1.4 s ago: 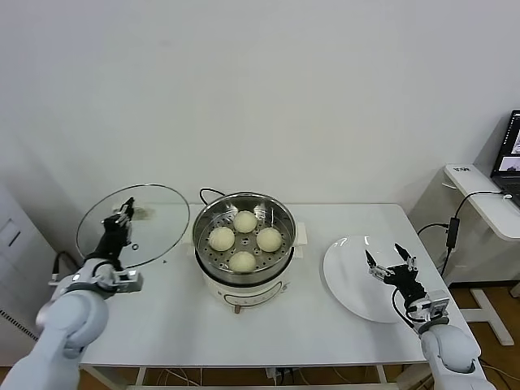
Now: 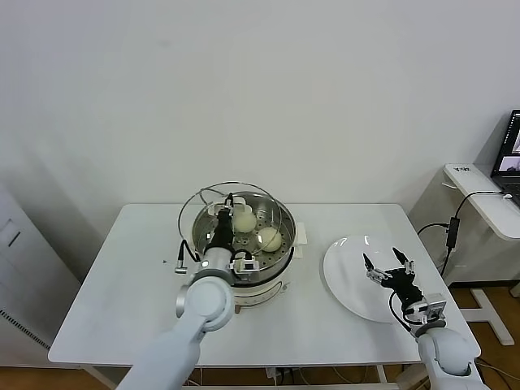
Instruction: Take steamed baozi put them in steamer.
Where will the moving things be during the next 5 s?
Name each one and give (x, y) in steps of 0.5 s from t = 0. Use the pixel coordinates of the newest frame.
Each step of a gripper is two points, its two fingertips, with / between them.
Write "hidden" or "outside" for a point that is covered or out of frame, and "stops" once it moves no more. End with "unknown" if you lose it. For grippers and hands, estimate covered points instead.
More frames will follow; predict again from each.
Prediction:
glass lid with white handle: (230, 220) (240, 225) (244, 229) stops
robot's left gripper: (228, 196)/(228, 197) (239, 199)/(239, 201) (243, 203)/(244, 205) (243, 205)/(243, 207) (242, 207)/(242, 208) (238, 207)/(239, 216) (234, 205)/(251, 232) (156, 206)/(190, 220) (119, 245)/(151, 248) (114, 260)/(145, 260) (112, 264)/(143, 263)

